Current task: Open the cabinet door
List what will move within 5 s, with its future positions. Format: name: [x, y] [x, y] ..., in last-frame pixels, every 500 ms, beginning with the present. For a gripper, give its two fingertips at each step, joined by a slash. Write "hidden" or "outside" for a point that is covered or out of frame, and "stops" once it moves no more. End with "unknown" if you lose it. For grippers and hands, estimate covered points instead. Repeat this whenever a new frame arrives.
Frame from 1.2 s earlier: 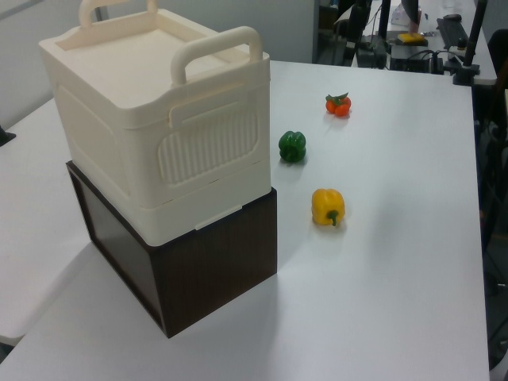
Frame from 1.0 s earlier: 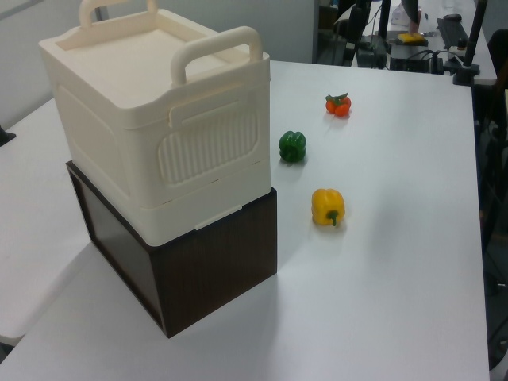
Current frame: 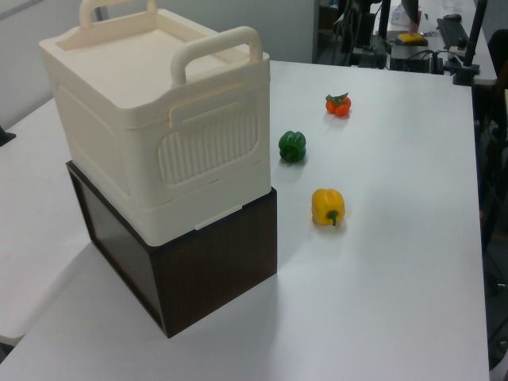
gripper: [346, 57]/[354, 69] [327, 81]/[340, 90] [303, 87]/[315, 94] [282, 100]/[292, 106] [264, 101]/[271, 107] [254, 102]/[261, 108] [254, 104]/[262, 110] [252, 110]/[257, 114] [253, 110]/[257, 113] [271, 104]/[276, 107] [290, 93]/[295, 96]

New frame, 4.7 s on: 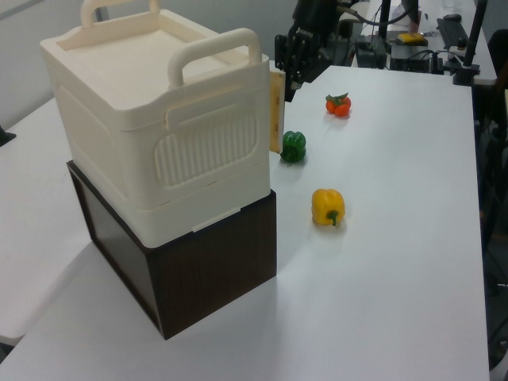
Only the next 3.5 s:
cream plastic cabinet door: [235, 95] [246, 87] [248, 77] [244, 69] [238, 65] stops
gripper: [279, 101]/[284, 103] [300, 84]/[303, 87] [307, 72]/[309, 73] [294, 56]/[296, 58] [302, 46]/[304, 50] [362, 37]/[373, 46] [394, 27]/[400, 32] [379, 36]/[367, 41]

